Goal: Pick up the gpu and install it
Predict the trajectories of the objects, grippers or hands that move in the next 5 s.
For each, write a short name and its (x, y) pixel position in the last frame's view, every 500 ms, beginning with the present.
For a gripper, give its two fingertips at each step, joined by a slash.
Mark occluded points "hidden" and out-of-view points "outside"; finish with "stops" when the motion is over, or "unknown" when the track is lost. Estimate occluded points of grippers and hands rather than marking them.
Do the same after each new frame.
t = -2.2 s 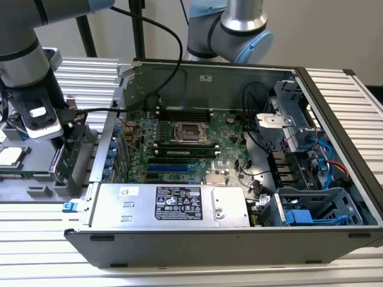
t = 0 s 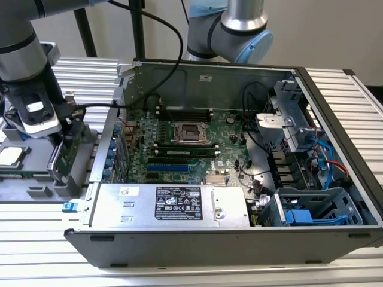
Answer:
green graphics card: (68, 149) (67, 149) (66, 148) (66, 147) (65, 146) (65, 145) (65, 144) (64, 143) (64, 142) stops
gripper: (62, 145)/(62, 145) (61, 143)/(61, 143) (61, 142)/(61, 142) (60, 142)/(60, 142) (60, 141)/(60, 141) (60, 140)/(60, 140) (59, 139)/(59, 139) (59, 139)/(59, 139) (59, 138)/(59, 138) stops

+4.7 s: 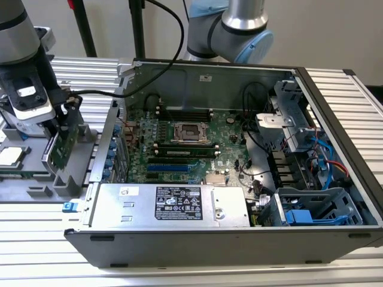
green graphics card: (63, 141) (62, 140) (62, 139) (62, 138) (61, 138) (60, 136) (60, 134) (59, 132) (58, 131) stops
gripper: (58, 136)/(58, 136) (57, 135)/(57, 135) (57, 134)/(57, 134) (56, 133)/(56, 133) (56, 132)/(56, 132) (55, 131)/(55, 131) (55, 129)/(55, 129) (54, 128)/(54, 128) (53, 126)/(53, 126) stops

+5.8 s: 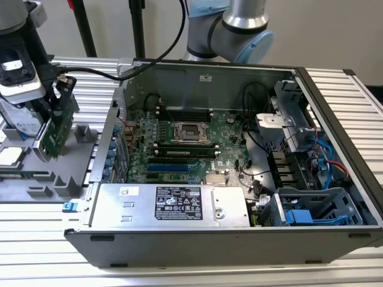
green graphics card: (56, 127) (56, 126) (55, 124) (54, 123) (54, 122) (53, 121) (53, 120) (52, 119) (51, 118) (50, 116) (50, 114)
gripper: (51, 122)/(51, 122) (51, 120)/(51, 120) (50, 119)/(50, 119) (49, 118)/(49, 118) (49, 116)/(49, 116) (48, 115)/(48, 115) (48, 114)/(48, 114) (47, 113)/(47, 113) (47, 112)/(47, 112) (46, 111)/(46, 111) (45, 109)/(45, 109)

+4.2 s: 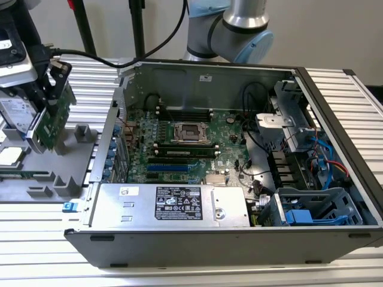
green graphics card: (51, 117) (50, 115) (49, 114) (48, 111) (48, 110) (47, 108) (47, 107) (46, 106) (46, 105) stops
gripper: (47, 112)/(47, 112) (46, 110)/(46, 110) (45, 108)/(45, 108) (44, 107)/(44, 107) (44, 105)/(44, 105) (43, 103)/(43, 103) (42, 102)/(42, 102) (42, 101)/(42, 101) stops

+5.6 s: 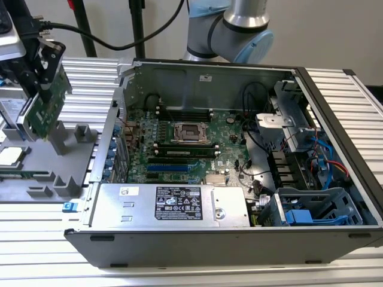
green graphics card: (44, 102) (43, 100) (43, 98) (42, 96) (40, 94) (39, 92) (38, 90) (37, 89) (36, 88) (35, 86) (34, 84)
gripper: (40, 97)/(40, 97) (39, 96)/(39, 96) (38, 94)/(38, 94) (37, 92)/(37, 92) (36, 89)/(36, 89) (35, 87)/(35, 87) (35, 85)/(35, 85) (34, 83)/(34, 83) (33, 81)/(33, 81) (32, 79)/(32, 79) (31, 77)/(31, 77)

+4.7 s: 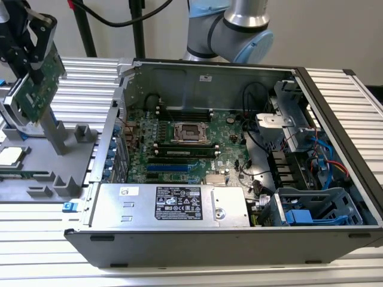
green graphics card: (35, 85) (34, 84) (33, 82) (32, 81) (33, 81) (34, 81) (38, 82) (41, 82) (45, 82) (47, 83) (48, 83)
gripper: (31, 78)/(31, 78) (30, 76)/(30, 76) (29, 74)/(29, 74) (29, 73)/(29, 73) (29, 73)/(29, 73) (32, 73)/(32, 73) (35, 73)/(35, 73) (39, 74)/(39, 74) (43, 74)/(43, 74) stops

